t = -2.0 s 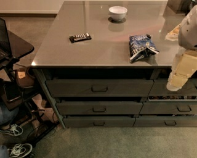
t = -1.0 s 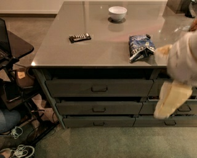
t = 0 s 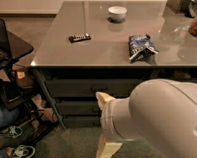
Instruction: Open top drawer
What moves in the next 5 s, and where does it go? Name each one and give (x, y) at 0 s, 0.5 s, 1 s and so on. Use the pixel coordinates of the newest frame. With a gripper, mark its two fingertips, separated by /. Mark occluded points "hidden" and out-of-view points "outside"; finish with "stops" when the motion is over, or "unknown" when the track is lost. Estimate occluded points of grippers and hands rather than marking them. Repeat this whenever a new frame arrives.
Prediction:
robot gripper: (98, 94)/(100, 157) (96, 93)/(97, 154) (86, 90)/(85, 142) (82, 85)/(78, 129) (91, 74)/(84, 114) (97, 67)/(89, 105) (98, 67)/(89, 106) (108, 69)/(95, 105) (110, 70)/(96, 103) (108, 71)/(95, 100) (108, 71)/(95, 100)

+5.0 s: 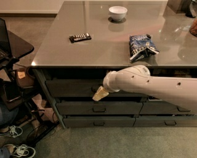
robot gripper: (108, 71)/(95, 100) (110, 73)/(98, 98) (112, 74)/(101, 96) (114, 75)/(104, 93) (114, 75)/(105, 92) (112, 77)/(106, 89) (111, 78)/(106, 88) (110, 81)/(107, 88) (110, 81)/(108, 89) stops

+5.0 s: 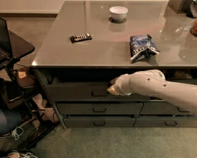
dark grey drawer: (100, 90) (100, 90) (100, 92) (100, 92) (100, 93) (99, 94) (99, 95) (100, 95) (100, 96) stops
robot gripper: (111, 82)/(108, 90) (111, 84)/(108, 91) (111, 86)/(108, 94) (111, 87)/(108, 95) (111, 89)/(108, 97) (111, 91)/(108, 99) (111, 93)/(108, 101) (112, 94)/(109, 103) (112, 95)/(109, 103) (112, 96)/(109, 104) (112, 97)/(109, 106)

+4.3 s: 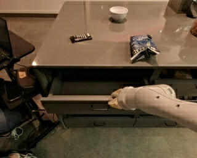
dark grey drawer: (100, 96) (100, 97) (100, 98) (100, 99) (100, 99) (100, 100) (100, 100) (100, 101) (100, 102) stops
robot gripper: (112, 95)/(109, 103) (112, 97)/(109, 105) (113, 98)/(109, 107) (113, 100)/(110, 109) (113, 101)/(110, 110) (113, 103)/(110, 112) (114, 103)/(110, 112) (114, 105)/(110, 114) (114, 107)/(110, 117) (114, 110)/(110, 119) (115, 110)/(111, 120)

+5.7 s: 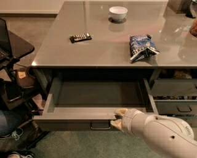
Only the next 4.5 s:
robot gripper: (115, 112)/(111, 123) (115, 113)/(111, 123) (115, 114)/(111, 124) (115, 115)/(111, 125) (115, 116)/(111, 126) (115, 116)/(111, 127) stops

